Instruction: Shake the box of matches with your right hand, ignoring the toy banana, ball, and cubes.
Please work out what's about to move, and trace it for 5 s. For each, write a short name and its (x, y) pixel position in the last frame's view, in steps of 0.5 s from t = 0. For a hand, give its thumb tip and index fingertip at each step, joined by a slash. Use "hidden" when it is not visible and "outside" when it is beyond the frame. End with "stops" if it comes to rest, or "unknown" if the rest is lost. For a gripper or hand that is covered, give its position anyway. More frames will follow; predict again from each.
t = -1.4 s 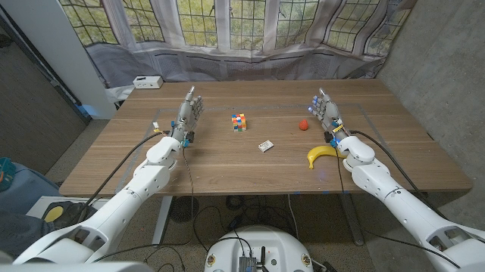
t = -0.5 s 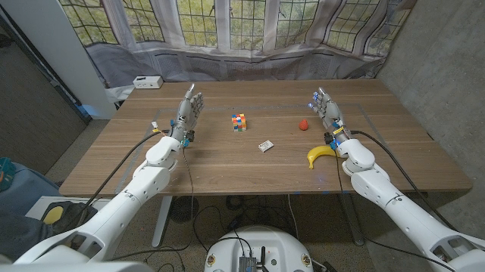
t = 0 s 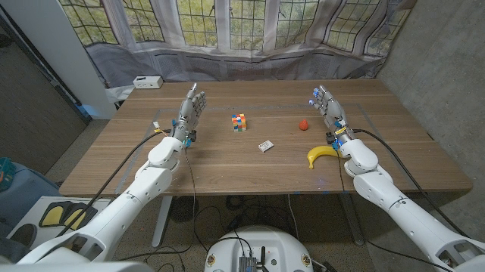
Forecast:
right robot hand: (321, 86)/(315, 90) (316, 85)/(313, 86) (311, 85)/(311, 82) (307, 84)/(309, 79) (302, 88)/(304, 76) (297, 91)/(300, 75) (293, 94)/(296, 76) (288, 98)/(289, 77) (282, 101)/(281, 80) (277, 104)/(274, 84) (276, 107)/(270, 87)

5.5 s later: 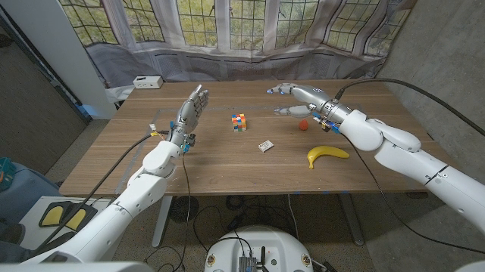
right robot hand: (274, 112)/(267, 91) (273, 119)/(263, 100) (271, 124)/(260, 107) (270, 130)/(259, 114) (270, 135)/(260, 120) (270, 140)/(261, 125) (270, 143)/(259, 129) (270, 146)/(258, 134) (270, 148)/(258, 139) (269, 149)/(258, 141) (268, 149)/(258, 143)

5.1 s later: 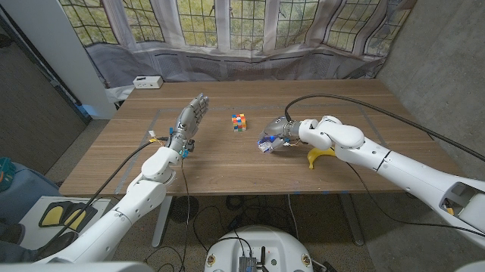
small white matchbox: (266, 146) (266, 146) (265, 144) (265, 144) (267, 145) (268, 143) (267, 139) (266, 135) (264, 131) (261, 124) (260, 117)
right robot hand: (268, 150)/(258, 143) (268, 150)/(259, 142) (268, 149)/(260, 141) (268, 148)/(260, 140) (269, 149)/(263, 140) (270, 147)/(264, 138) (269, 143)/(264, 134) (268, 139)/(263, 129) (267, 134)/(261, 124) (265, 127)/(259, 118) (264, 121)/(258, 111)

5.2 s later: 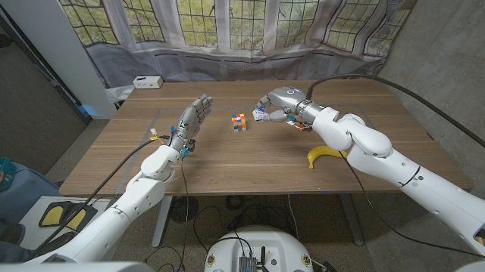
small white matchbox: (259, 115) (270, 94) (304, 83) (341, 75) (317, 73) (294, 71) (269, 77) (245, 107) (253, 104) (286, 78) (335, 67)
right robot hand: (264, 119)/(258, 109) (274, 100)/(269, 89) (306, 87)/(304, 78) (342, 78)/(343, 70) (318, 76)/(319, 67) (294, 74)/(295, 64) (270, 80)/(269, 70) (249, 112)/(245, 102) (256, 110)/(252, 99) (286, 82)/(286, 72) (335, 70)/(338, 62)

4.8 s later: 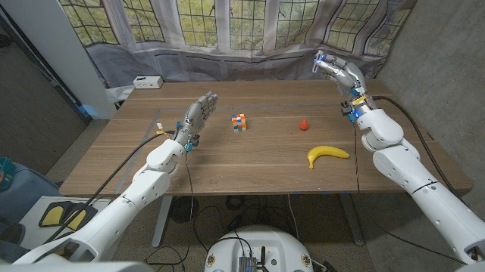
small white matchbox: (318, 61) (361, 76) (345, 68) (328, 60) (293, 62) (265, 75) (258, 85) (261, 87) (265, 88) (268, 89) (268, 92)
right robot hand: (318, 63)/(320, 55) (360, 79)/(365, 73) (345, 71)/(349, 64) (328, 63)/(330, 55) (293, 65)/(295, 55) (265, 81)/(265, 70) (262, 91)/(258, 79) (266, 93)/(261, 81) (269, 93)/(266, 82) (272, 93)/(269, 83) (271, 95)/(269, 86)

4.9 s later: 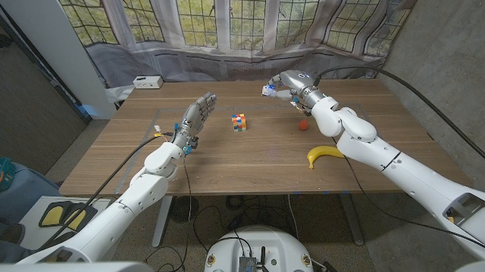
small white matchbox: (268, 91) (266, 95) (265, 100) (267, 106) (268, 110) (270, 114) (271, 117) stops
right robot hand: (272, 94)/(269, 85) (269, 98)/(267, 90) (268, 104)/(265, 95) (270, 108)/(267, 101) (271, 113)/(269, 105) (273, 116)/(269, 109) (273, 119)/(270, 112) stops

